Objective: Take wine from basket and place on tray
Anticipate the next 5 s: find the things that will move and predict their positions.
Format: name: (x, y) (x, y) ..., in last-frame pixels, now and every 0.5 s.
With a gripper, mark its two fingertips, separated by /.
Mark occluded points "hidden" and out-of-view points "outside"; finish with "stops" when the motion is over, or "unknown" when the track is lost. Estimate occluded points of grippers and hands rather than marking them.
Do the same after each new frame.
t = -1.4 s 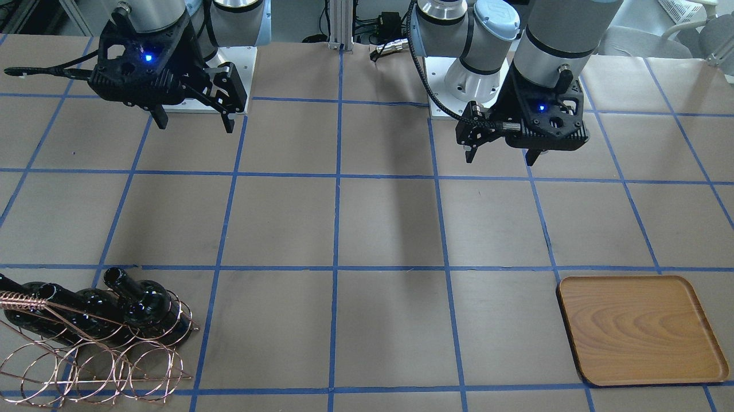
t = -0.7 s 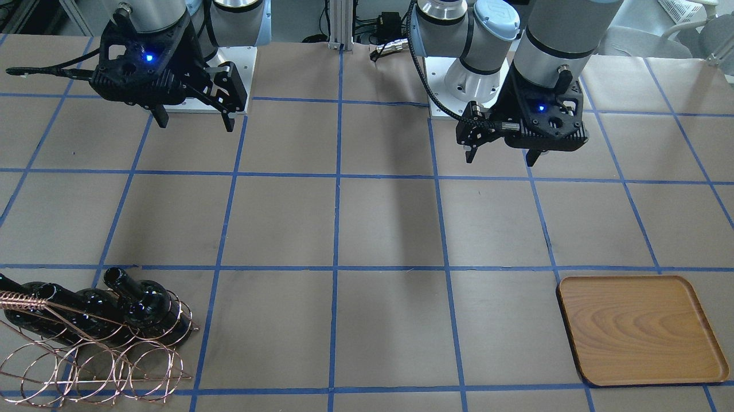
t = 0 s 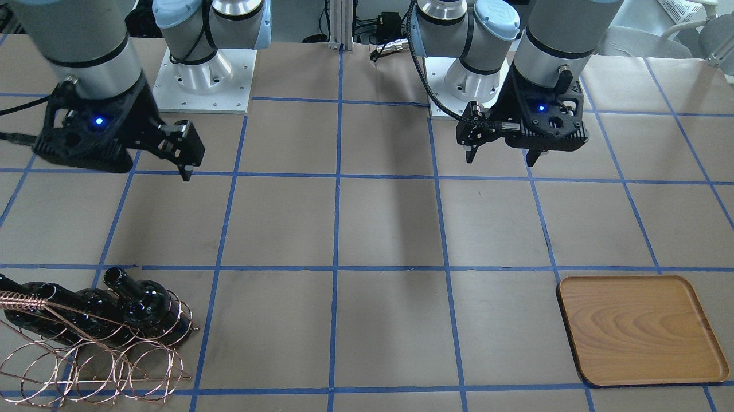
dark wine bottle: (89, 307) (89, 307) (89, 307) (89, 307) (88, 308) (87, 309) (83, 299) (76, 274) (69, 248) (141, 232) (221, 216)
robot's left gripper: (526, 164)/(471, 161) (526, 164)/(471, 161) (526, 164)/(471, 161) (526, 163)/(471, 161) (526, 163)/(471, 161) (526, 163)/(471, 161) (527, 164)/(471, 161) (535, 166)/(480, 163) (542, 166)/(486, 164) stops
robot's right gripper: (187, 176)/(124, 167) (120, 236)/(56, 226) (78, 275)/(13, 270) (85, 291)/(23, 287) (88, 298)/(36, 294) (72, 303)/(51, 301) (55, 292)/(32, 289) (35, 245)/(10, 243) (59, 195)/(34, 192) (151, 184)/(129, 182) (245, 176)/(226, 173)

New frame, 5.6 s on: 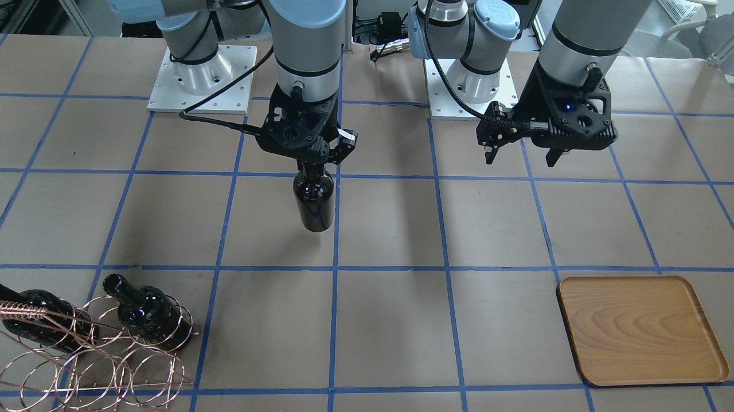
dark wine bottle: (314, 197) (328, 200) (343, 204) (350, 208) stops
robot's left gripper: (548, 164)/(492, 162) (557, 164)/(502, 164) (564, 168)/(509, 168) (570, 170)/(515, 171) (568, 173)/(513, 174) (568, 173)/(513, 174) (566, 178)/(512, 178) (534, 175)/(479, 174) (444, 166)/(390, 163) (388, 177)/(337, 170) (374, 187)/(329, 180)
robot's right gripper: (326, 176)/(309, 172) (346, 187)/(329, 182) (353, 186)/(336, 182) (359, 187)/(342, 183) (366, 188)/(336, 181) (375, 187)/(327, 175) (341, 188)/(289, 180) (243, 187)/(181, 182) (212, 179)/(148, 175) (214, 176)/(150, 174) (213, 173)/(147, 171)

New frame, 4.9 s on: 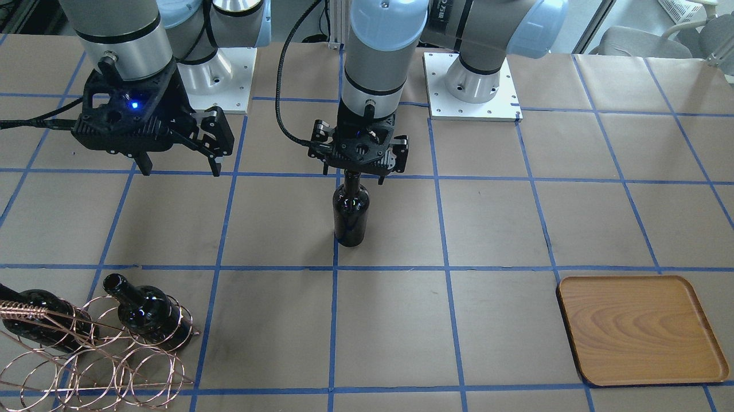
dark wine bottle: (351, 211) (352, 212) (352, 214) (353, 215) (446, 243) (545, 273) (610, 292) (658, 305) (672, 310) stops
robot's left gripper: (375, 186)/(327, 178) (372, 188)/(332, 181) (363, 189)/(340, 185) (364, 191)/(347, 188) (437, 223)/(418, 219) (573, 250)/(552, 246) (688, 269)/(667, 266) (720, 283)/(700, 280) (724, 294)/(705, 291) (724, 294)/(704, 291) outside/(696, 268)

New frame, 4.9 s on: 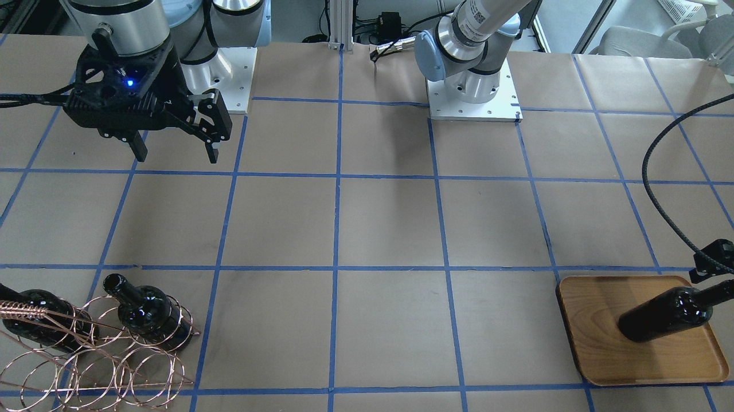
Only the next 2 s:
robot's left gripper: outside/(699, 278) outside/(695, 217) (655, 187)/(596, 188) (562, 165)/(501, 161) (544, 161)/(484, 155)

